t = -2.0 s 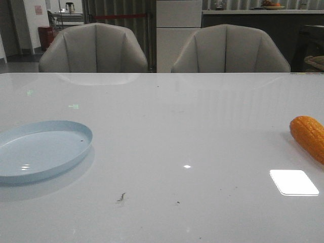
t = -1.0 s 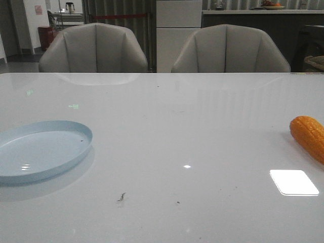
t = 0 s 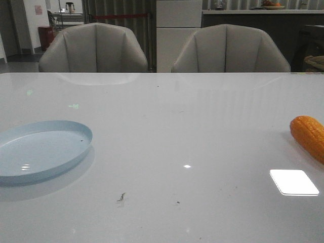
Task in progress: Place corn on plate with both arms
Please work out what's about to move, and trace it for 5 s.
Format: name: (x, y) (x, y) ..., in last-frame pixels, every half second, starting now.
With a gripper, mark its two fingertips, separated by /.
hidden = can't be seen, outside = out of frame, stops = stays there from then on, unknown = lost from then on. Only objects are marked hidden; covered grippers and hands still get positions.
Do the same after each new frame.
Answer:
light blue plate: (34, 151) (34, 151) (34, 151) (34, 151) (48, 143) (134, 97) (177, 124) (173, 154) stops
robot's left gripper: outside outside outside outside/(7, 156) outside/(6, 141) (86, 104)/(92, 101) (129, 150)/(135, 149) (117, 156)/(136, 153) (118, 76)/(139, 75) outside outside

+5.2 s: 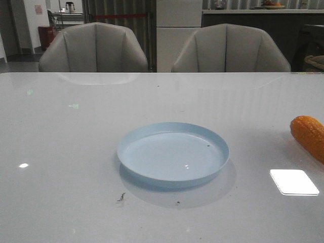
orange corn cob: (314, 140) (314, 140) (313, 140) (282, 140) (233, 141) (184, 141) stops
robot's right gripper: outside (305, 105)/outside (302, 142)/outside (279, 103)/(302, 100) (181, 91)/(202, 85) (162, 145)/(188, 134) (163, 67)/(192, 62) outside outside outside outside

